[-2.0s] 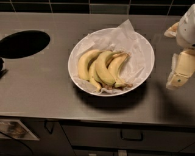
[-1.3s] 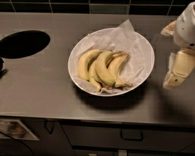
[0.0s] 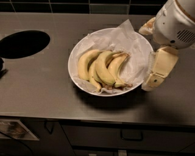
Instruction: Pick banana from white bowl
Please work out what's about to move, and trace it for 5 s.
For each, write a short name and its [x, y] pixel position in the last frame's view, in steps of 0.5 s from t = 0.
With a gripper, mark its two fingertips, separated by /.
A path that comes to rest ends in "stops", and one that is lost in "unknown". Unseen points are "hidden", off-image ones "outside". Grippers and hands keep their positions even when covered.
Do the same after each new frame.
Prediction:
robot gripper: [145, 89]/[140, 32] [124, 86]/[132, 36] [111, 80]/[127, 32] [110, 80]/[127, 32] [108, 80]/[128, 35] [106, 81]/[129, 39] [105, 82]/[130, 40] [98, 80]/[123, 43] [89, 79]/[115, 47] [88, 77]/[115, 45] [87, 76]/[115, 44]

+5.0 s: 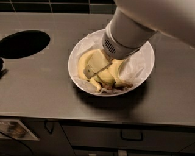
robot gripper: [87, 76]/[115, 44] [86, 76]/[113, 46] [88, 75]/[112, 49] [91, 75]/[110, 55] [96, 74]/[108, 62] [98, 73]/[107, 64] [97, 73]/[107, 65] [95, 76]/[108, 64] [94, 77]/[109, 64] [94, 77]/[108, 65] [98, 76]/[107, 67]

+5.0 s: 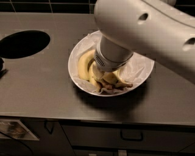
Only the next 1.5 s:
greenish-yellow banana: [106, 67] [103, 59] [102, 55] [101, 52]
robot gripper: [98, 76]/[107, 67] [97, 70]/[106, 61] [97, 67]/[105, 57] [96, 65]/[104, 55]

